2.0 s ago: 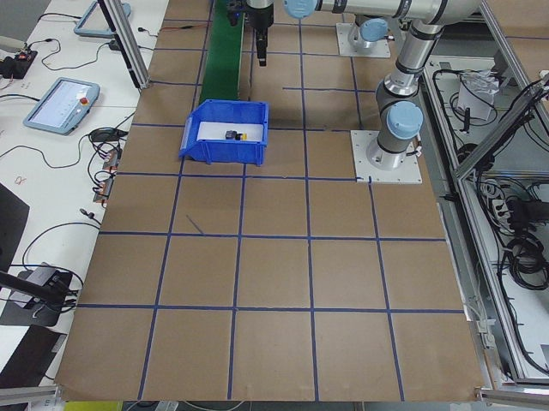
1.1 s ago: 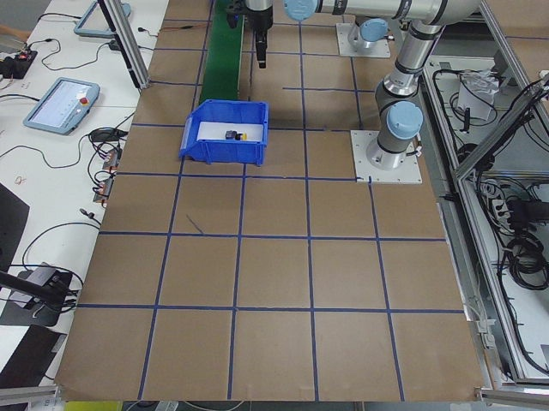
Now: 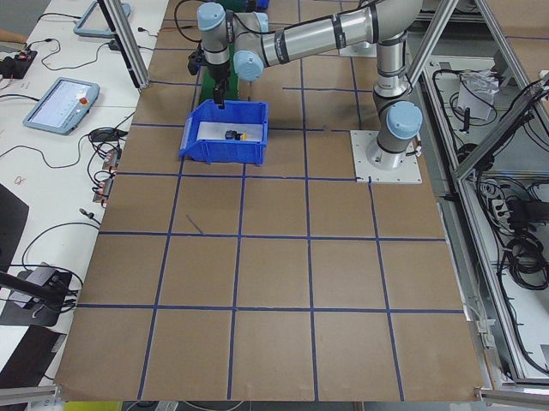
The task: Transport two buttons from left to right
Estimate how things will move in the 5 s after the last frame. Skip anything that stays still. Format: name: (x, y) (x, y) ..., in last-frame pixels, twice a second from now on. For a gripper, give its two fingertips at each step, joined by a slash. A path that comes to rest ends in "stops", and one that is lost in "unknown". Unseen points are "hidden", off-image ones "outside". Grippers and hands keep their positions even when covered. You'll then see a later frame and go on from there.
yellow-capped push button: (236, 135) (236, 135) (236, 135) (236, 135) (236, 135) (236, 135) (234, 131) (229, 122) (225, 112) (222, 103) (220, 93)
robot's left gripper: (223, 109)/(227, 92) (220, 124)/(225, 107) (227, 136)/(232, 119) (235, 141)/(239, 124) (241, 143)/(244, 128) (242, 142)/(244, 133) (241, 139)/(242, 133) (237, 133)/(239, 127) (229, 118)/(231, 111) (231, 94)/(232, 88) (228, 86)/(229, 80)

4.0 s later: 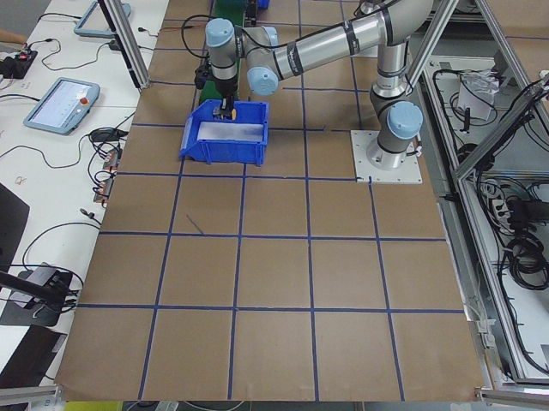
yellow-capped push button: (225, 113) (222, 103) (220, 93) (217, 83) (217, 84) (218, 85) (218, 86) (219, 84) (219, 82) (219, 79) (219, 77)
robot's left gripper: (230, 119)/(231, 113) (231, 95)/(232, 89) (228, 86)/(229, 80) (222, 87)/(223, 82) (221, 91)/(222, 86) (222, 89)/(224, 76) (230, 79)/(233, 64) (229, 88)/(234, 72) (216, 106)/(227, 91) (207, 118)/(220, 104) (208, 123)/(221, 110)
robot's right gripper: (254, 26)/(256, 16) (251, 19)/(254, 9) (251, 15)/(254, 5) (252, 8)/outside (251, 5)/outside (251, 3)/outside outside (250, 6)/outside stops

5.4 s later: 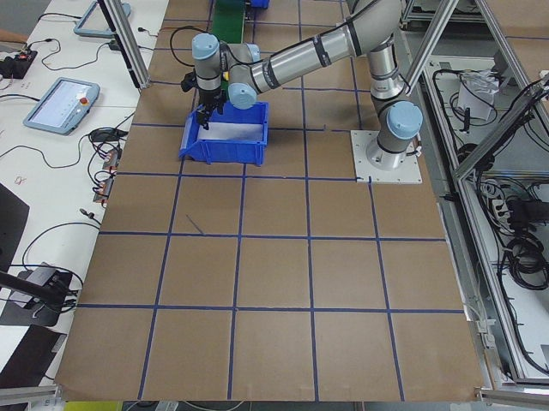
yellow-capped push button: (220, 75) hidden hidden hidden hidden hidden (221, 62) (222, 59) (222, 57) hidden hidden
red-capped push button: hidden hidden hidden hidden hidden hidden hidden hidden (226, 137) (232, 117) (238, 98)
robot's left gripper: (207, 129)/(220, 115) (208, 136)/(221, 122) (210, 140)/(222, 127) (209, 145)/(222, 132) (210, 146)/(222, 134) (214, 148)/(223, 138) (216, 148)/(222, 141) (217, 145)/(222, 139) (220, 139)/(224, 132) (226, 125)/(228, 118) (231, 101)/(232, 94)
robot's right gripper: (250, 10)/outside (250, 11)/outside (251, 12)/outside (250, 12)/(255, 0) (234, 17)/(239, 6) (226, 18)/(230, 6) (217, 23)/(221, 11) (216, 36)/(220, 25) (220, 44)/(224, 33) stops

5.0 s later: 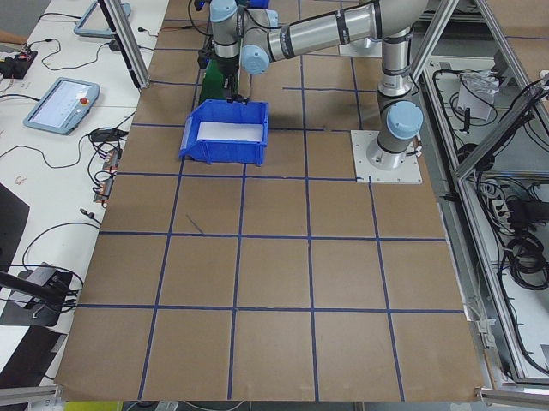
red-capped push button: (238, 99) (239, 83) (237, 74) (227, 79) (218, 85) (219, 90) (219, 91) (219, 91) (219, 89) (220, 87) (220, 85)
robot's left gripper: (231, 102)/(232, 96) (233, 83)/(234, 76) (232, 79)/(232, 71) (218, 84)/(219, 76) (213, 89)/(213, 82) (214, 94)/(214, 87) (215, 96)/(215, 84) (218, 79)/(220, 63) (246, 76)/(247, 58) (264, 67)/(264, 49) (262, 65)/(264, 49)
robot's right gripper: (221, 45)/(225, 35) (221, 45)/(225, 35) (221, 47)/(225, 36) (222, 54)/(226, 43) (222, 54)/(225, 45) (222, 33)/(223, 28) outside outside outside outside outside

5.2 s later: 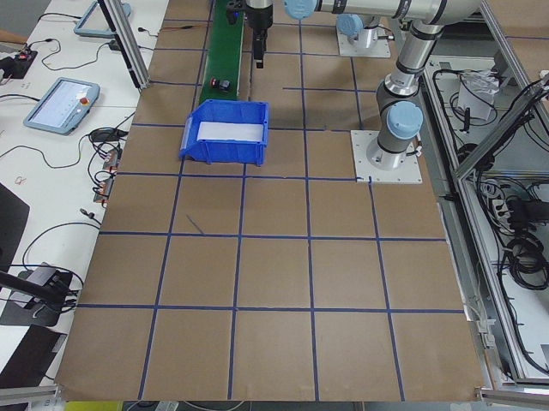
red-capped push button: (220, 84) (220, 82) (220, 79) (221, 77) (221, 75) (222, 73) (222, 71) (222, 69) (222, 67) stops
robot's right gripper: outside outside outside outside outside stops

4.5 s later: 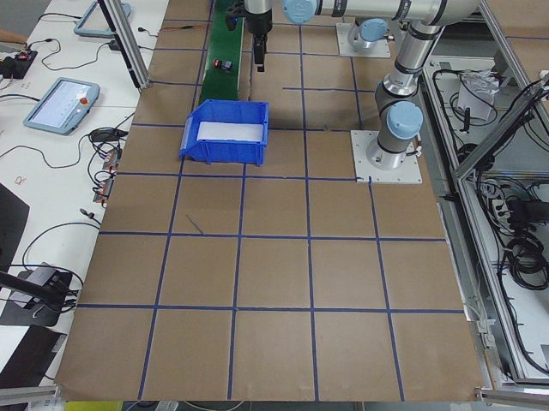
red-capped push button: (222, 64) (222, 62) (223, 61) (223, 59) (224, 57) (224, 55) (224, 53) (224, 42) (225, 21) (226, 4) hidden
robot's right gripper: (243, 2)/outside (242, 1)/outside (228, 11)/outside (222, 32)/(225, 21) (221, 42)/(227, 31) (221, 52)/(229, 41) (223, 57)/(231, 47) (227, 59)/(233, 52) (224, 44)/(228, 39) (228, 1)/outside outside

